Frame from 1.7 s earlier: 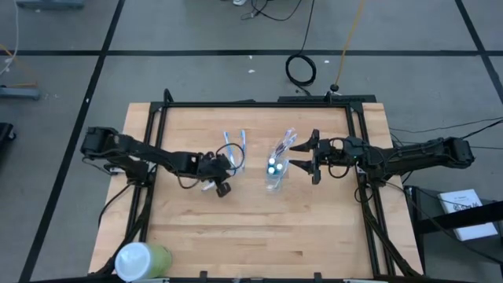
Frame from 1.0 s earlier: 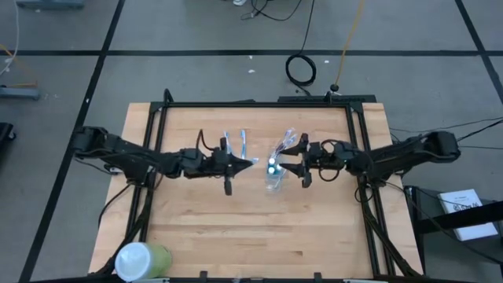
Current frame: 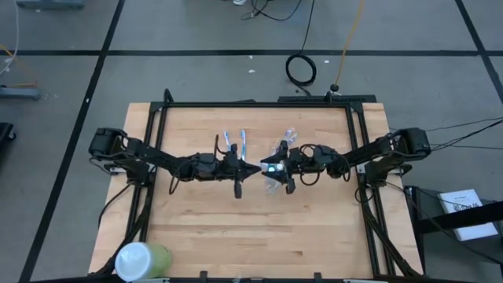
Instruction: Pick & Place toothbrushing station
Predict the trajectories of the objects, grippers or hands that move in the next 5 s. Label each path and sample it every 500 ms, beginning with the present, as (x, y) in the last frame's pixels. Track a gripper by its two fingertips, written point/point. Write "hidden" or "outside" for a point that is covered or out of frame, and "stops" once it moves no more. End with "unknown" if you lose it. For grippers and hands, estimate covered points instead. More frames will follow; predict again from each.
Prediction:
blue and white toothbrush: (263, 167) (264, 167) (270, 168) (282, 169) (281, 175) stops
robot's left gripper: (262, 169)/(262, 169) (263, 168)/(264, 169) (262, 173)/(263, 176) (260, 163)/(261, 169) (259, 161)/(261, 167) (259, 161)/(261, 167) (258, 163)/(260, 169) (258, 163)/(260, 169) (253, 161)/(256, 166) (226, 148)/(231, 150) (222, 148)/(233, 150)
robot's right gripper: (262, 172)/(260, 162) (261, 169)/(261, 166) (269, 166)/(269, 165) (279, 170)/(279, 169) (276, 178)/(276, 177) (277, 178)/(277, 176) (281, 180)/(281, 169) (285, 184)/(285, 175) (296, 186)/(294, 177) (299, 167)/(298, 157) (298, 168)/(297, 158)

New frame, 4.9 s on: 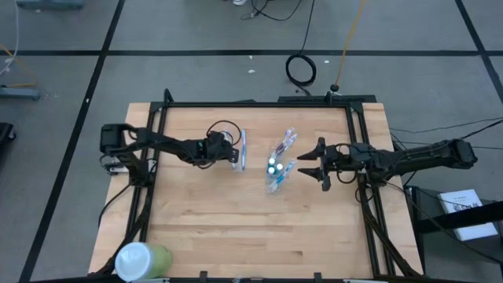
blue and white toothbrush: (230, 151) (229, 151) (228, 152) (239, 157) (253, 164) (268, 170) (271, 174) (272, 173) (272, 172) (273, 172) (272, 168)
robot's left gripper: (222, 147)/(232, 149) (224, 150)/(232, 153) (226, 154)/(227, 155) (238, 148)/(238, 148) (259, 167)/(259, 167) (268, 174)/(268, 175) (268, 175)/(268, 176) (268, 177)/(268, 177) (269, 175)/(269, 175) (269, 175)/(269, 176) (267, 171)/(267, 173)
robot's right gripper: (298, 168)/(297, 158) (298, 168)/(297, 158) (298, 168)/(297, 158) (297, 165)/(297, 155) (293, 176)/(291, 164) (278, 179)/(277, 167) (281, 178)/(280, 167) (280, 172)/(280, 161) (277, 175)/(276, 163) (276, 169)/(276, 167) (280, 164)/(280, 162)

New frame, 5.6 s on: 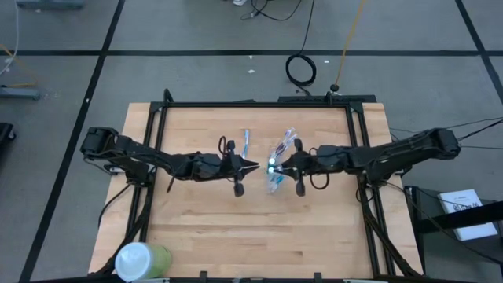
blue and white toothbrush: (276, 168) (268, 170) stops
blue and white toothbrush: (244, 150) (244, 150) (244, 150) (244, 150) (244, 150) (244, 150) (245, 150) (246, 151) (241, 141) (249, 151) (260, 162)
robot's left gripper: (259, 164)/(259, 166) (257, 165)/(258, 167) (257, 165)/(258, 167) (257, 165)/(258, 167) (256, 166)/(256, 168) (241, 153)/(243, 154) (240, 155)/(248, 161) (236, 160)/(242, 164) (230, 152)/(231, 152) (244, 154)/(244, 155) (259, 166)/(259, 167)
robot's right gripper: (274, 169)/(274, 167) (265, 175)/(265, 174) (266, 175)/(266, 171) (272, 179)/(273, 168) (281, 172)/(280, 162) (277, 177)/(276, 167) (277, 177)/(276, 167) (277, 177)/(276, 166) (277, 175)/(277, 165) (277, 174)/(276, 164) (271, 172)/(270, 161)

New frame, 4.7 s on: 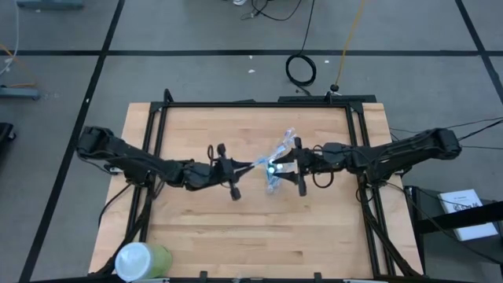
blue and white toothbrush: (258, 162) (261, 163) (264, 164) (266, 164) (267, 165) (283, 169) (294, 172) (283, 174) (277, 179) (277, 183) (279, 185)
robot's right gripper: (273, 173)/(273, 163) (271, 170)/(270, 160) (270, 166)/(271, 156) (270, 165)/(271, 154) (271, 164)/(271, 163) (288, 156)/(288, 155) (292, 179)/(292, 179) (280, 180)/(280, 179) (275, 181)/(275, 181) (272, 184)/(272, 183) (275, 184)/(275, 175)

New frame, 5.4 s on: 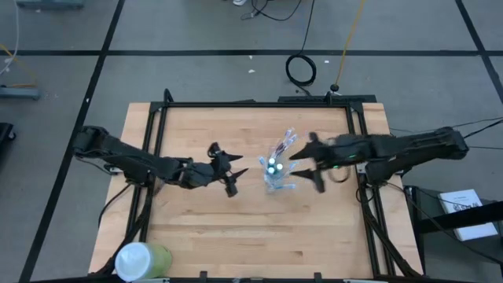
robot's left gripper: (244, 156)/(249, 168) (203, 157)/(206, 169) (209, 170)/(210, 182) (201, 168)/(201, 180) stops
robot's right gripper: (288, 173)/(288, 160) (326, 163)/(325, 150) (320, 169)/(318, 157) (331, 167)/(328, 154) (320, 174)/(318, 162) (316, 179)/(314, 167) stops

